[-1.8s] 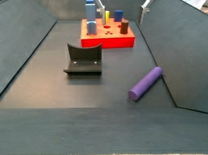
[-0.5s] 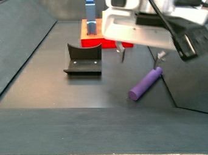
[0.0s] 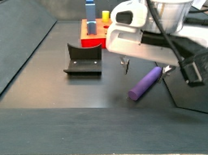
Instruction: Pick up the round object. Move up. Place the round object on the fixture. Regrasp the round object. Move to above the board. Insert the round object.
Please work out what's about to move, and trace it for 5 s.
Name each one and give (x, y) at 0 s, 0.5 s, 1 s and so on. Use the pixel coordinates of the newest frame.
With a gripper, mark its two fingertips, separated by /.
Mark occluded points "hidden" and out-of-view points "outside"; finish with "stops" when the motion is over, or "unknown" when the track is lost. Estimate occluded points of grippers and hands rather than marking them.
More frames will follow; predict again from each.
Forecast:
purple cylinder: (146, 83) (146, 83) (146, 83) (142, 83) (139, 82) (137, 80) (137, 77) (139, 70) (142, 60) (145, 47) (150, 31)
gripper: (127, 72)/(157, 80) (120, 77)/(148, 84) (120, 81)/(147, 90) (122, 88)/(148, 97) (129, 91)/(141, 95) (128, 89)/(140, 93) (128, 88)/(140, 92) (129, 78)/(142, 83) (130, 70)/(143, 75) (132, 59)/(147, 63) (136, 42)/(152, 47)

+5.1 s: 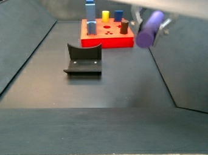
purple cylinder: (150, 28) (123, 8) (108, 3) (95, 2) (89, 9) (83, 10) hidden hidden hidden (85, 49) (85, 49)
gripper: (136, 39)/(152, 44) (113, 21)/(127, 22) (98, 13)/(111, 14) (88, 13)/(101, 14) (82, 20)/(96, 20) (76, 21)/(90, 20) (79, 40)/(91, 40) (79, 56)/(90, 56) (74, 63)/(93, 63) (70, 53)/(94, 53) (66, 36)/(93, 36)

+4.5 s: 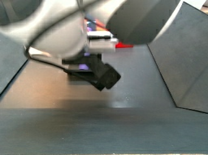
gripper: (70, 53)/(94, 53) (66, 36)/(93, 36) (64, 12)/(91, 10) outside outside outside outside outside outside (71, 17)/(97, 15) (73, 35)/(96, 33)

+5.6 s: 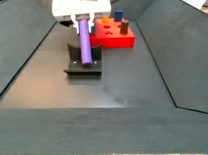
purple cylinder: (85, 42) (85, 23) (84, 5) (83, 0) hidden hidden hidden hidden (106, 2) (107, 11) (108, 12)
gripper: (80, 35)/(90, 34) (79, 17)/(90, 16) outside outside outside outside outside outside outside (103, 0)/(112, 0) outside/(113, 1)

